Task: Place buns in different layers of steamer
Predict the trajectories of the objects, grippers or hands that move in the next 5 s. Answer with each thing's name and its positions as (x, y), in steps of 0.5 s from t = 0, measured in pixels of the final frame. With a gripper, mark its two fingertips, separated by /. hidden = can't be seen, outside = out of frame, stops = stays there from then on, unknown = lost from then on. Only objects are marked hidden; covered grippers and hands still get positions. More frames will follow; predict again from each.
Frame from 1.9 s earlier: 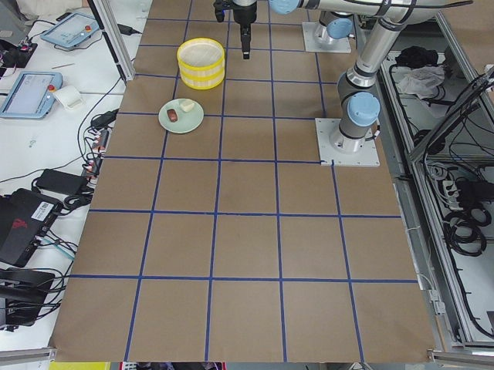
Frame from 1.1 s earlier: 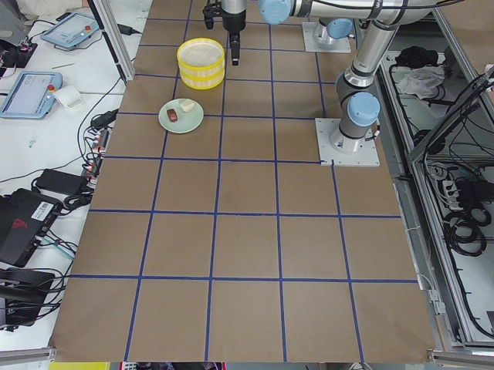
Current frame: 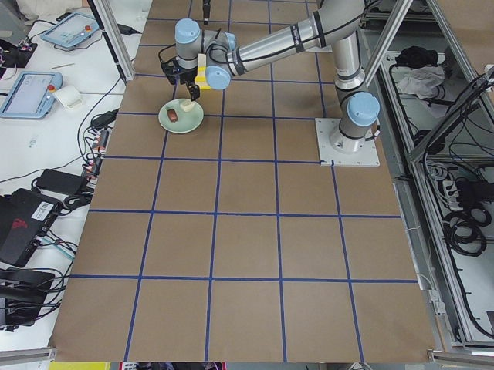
white bun: (187, 105) (187, 105) (187, 105) (187, 105) (187, 105) (186, 99) (184, 92) (185, 83) (197, 67) hidden hidden
yellow steamer layer: (201, 58) (201, 58) (201, 58) (203, 58) (204, 58) (206, 48) (209, 33) (213, 18) (220, 5) (223, 0) (223, 0)
robot's left gripper: (193, 100)/(183, 85) (188, 108)/(178, 93) (188, 113)/(178, 99) (190, 115)/(181, 103) (187, 112)/(184, 108) (182, 105)/(181, 103) (178, 99)/(177, 98) (179, 84)/(179, 82) (191, 66)/(191, 64) (201, 66)/(200, 63) (203, 70)/(199, 54)
robot's right gripper: (206, 26)/(207, 16) (204, 37)/(204, 27) (204, 45)/(205, 35) (204, 48)/(205, 39) (205, 47)/(205, 43) (206, 44)/(206, 43) (208, 29)/(208, 28) (214, 3)/(214, 3) outside stops

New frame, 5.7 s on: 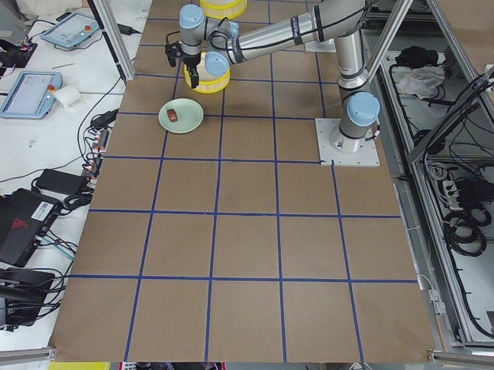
brown bun: (172, 115) (172, 115) (172, 115) (172, 115) (172, 115) (172, 115) (172, 115) (172, 114) (173, 110) (175, 105) (176, 102)
yellow steamer layer: (223, 1) (223, 1) (222, 2) (220, 5) (217, 13) (214, 25) (210, 36) (207, 45) (207, 52) (208, 57) (207, 59)
robot's left gripper: (193, 89)/(188, 73) (189, 104)/(184, 88) (183, 114)/(179, 99) (178, 119)/(174, 103) (176, 123)/(172, 107) (176, 125)/(172, 110) (174, 124)/(171, 110) (173, 119)/(172, 115) (173, 113)/(173, 111) (176, 108)/(176, 106) (177, 105)/(176, 103)
robot's right gripper: outside outside outside outside outside (216, 6)/(217, 5) (212, 23)/(212, 22) (209, 33)/(209, 32) (210, 40)/(210, 39) (210, 44)/(210, 43) (209, 46)/(210, 45)

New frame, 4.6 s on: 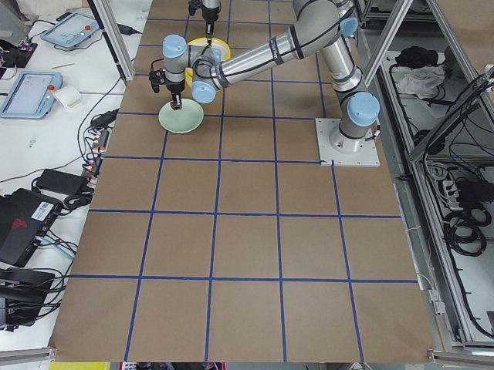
brown bun: (175, 104) (176, 102) (177, 101) (178, 100) (179, 100) (180, 99) (181, 96) (185, 79) (198, 53) (202, 52) (205, 53)
robot's left gripper: (176, 108)/(176, 106) (177, 105)/(176, 103) (178, 105)/(177, 103) (179, 104)/(179, 102) (182, 103)/(181, 101) (182, 103)/(181, 100) (182, 100)/(181, 98) (185, 85)/(184, 83) (199, 56)/(198, 54) (203, 55)/(201, 50) (204, 60)/(196, 44)
robot's right gripper: (210, 44)/(210, 43) (209, 46)/(209, 45) (209, 46)/(209, 45) (209, 46)/(209, 45) (209, 46)/(209, 45) (209, 48)/(210, 45) (207, 45)/(209, 37) (216, 19)/(217, 8) outside outside outside

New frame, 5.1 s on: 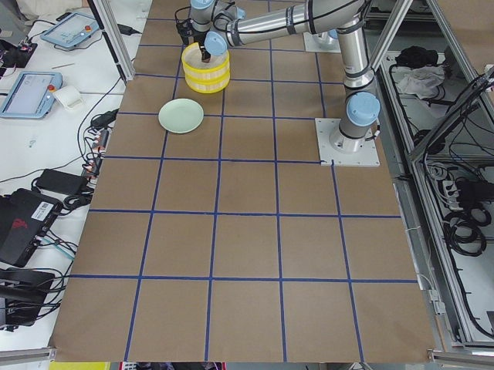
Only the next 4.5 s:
robot's left gripper: (204, 59)/(196, 43) (205, 64)/(199, 48) (217, 66)/(214, 50) (243, 56)/(240, 40) (252, 55)/(249, 39) (247, 57)/(245, 41) (240, 58)/(239, 42) stops

